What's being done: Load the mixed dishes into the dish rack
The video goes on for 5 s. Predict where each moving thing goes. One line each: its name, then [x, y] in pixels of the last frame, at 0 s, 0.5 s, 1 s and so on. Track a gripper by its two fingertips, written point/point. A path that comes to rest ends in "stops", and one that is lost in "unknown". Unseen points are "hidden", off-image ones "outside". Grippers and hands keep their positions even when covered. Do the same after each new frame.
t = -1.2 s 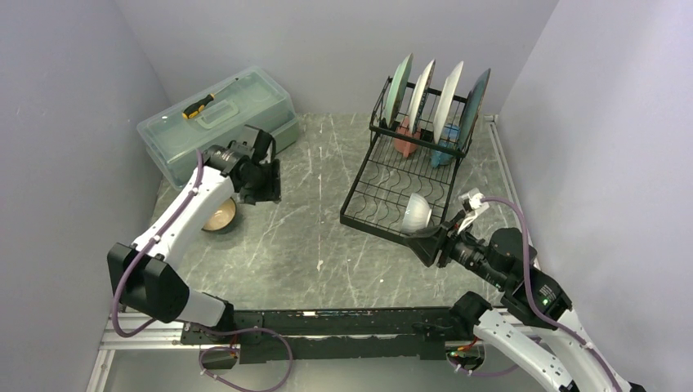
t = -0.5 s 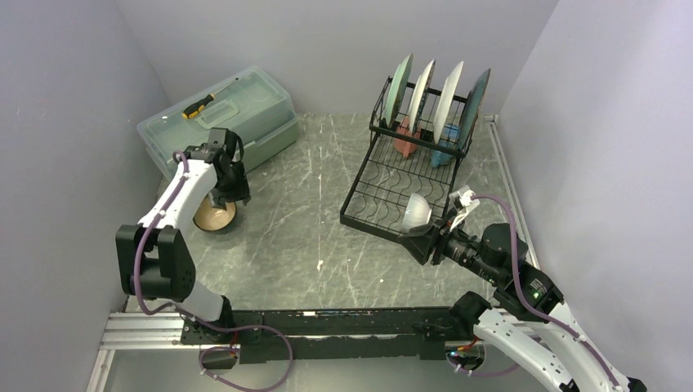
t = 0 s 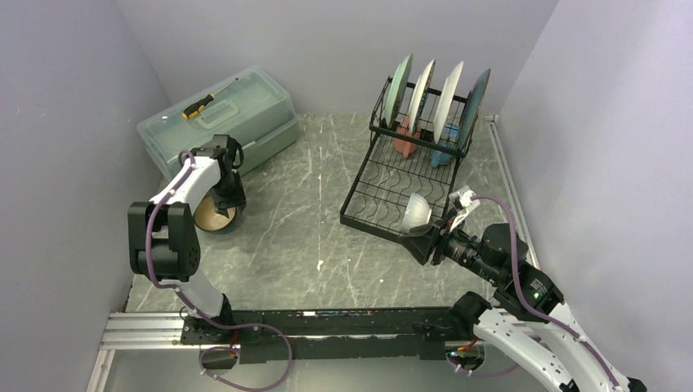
blue bowl with tan interior: [217, 213] [214, 217] [220, 218] [247, 204] [305, 188] [354, 173] [378, 181] [388, 191] [390, 198] stops
robot's left gripper: [228, 216]/[239, 213] [235, 213]/[236, 213] [239, 213]/[239, 213] [265, 195]/[265, 195] [314, 175]/[314, 175] [353, 166]/[353, 166] [375, 174]/[375, 174] [385, 183]/[385, 183] [386, 189]/[386, 189] [384, 193]/[384, 193] [380, 195]/[380, 195]
robot's right gripper: [398, 237]/[409, 229] [401, 237]/[412, 230] [402, 239]/[412, 231] [402, 239]/[412, 231] [402, 239]/[413, 232] [409, 238]/[419, 231] [413, 239]/[424, 232] stops

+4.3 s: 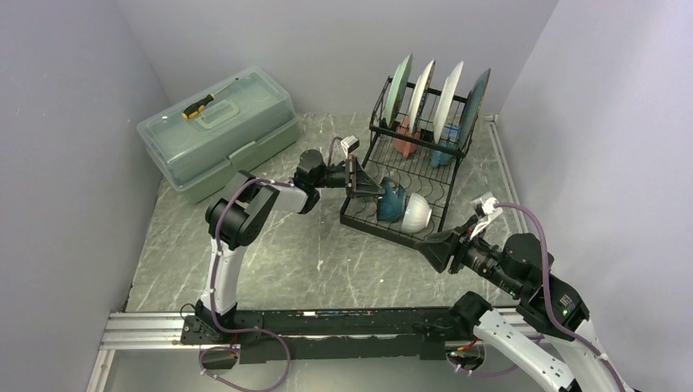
robot's left gripper: [385, 192]/[385, 192] [380, 194]/[380, 194] [378, 195]/[378, 195] [373, 194]/[373, 194] [372, 198]/[372, 197] [371, 204]/[374, 202] [370, 203]/[373, 201] [364, 198]/[370, 196] [346, 193]/[355, 194] [308, 186]/[330, 192] [269, 193]/[300, 201]
robot's right gripper: [416, 242]/[427, 235] [416, 241]/[427, 234] [416, 241]/[427, 234] [414, 240]/[426, 234] [413, 240]/[425, 234] [413, 240]/[425, 234] [413, 241]/[425, 234] [410, 242]/[428, 233] [406, 243]/[431, 230] [407, 236]/[435, 227] [415, 219]/[449, 216]

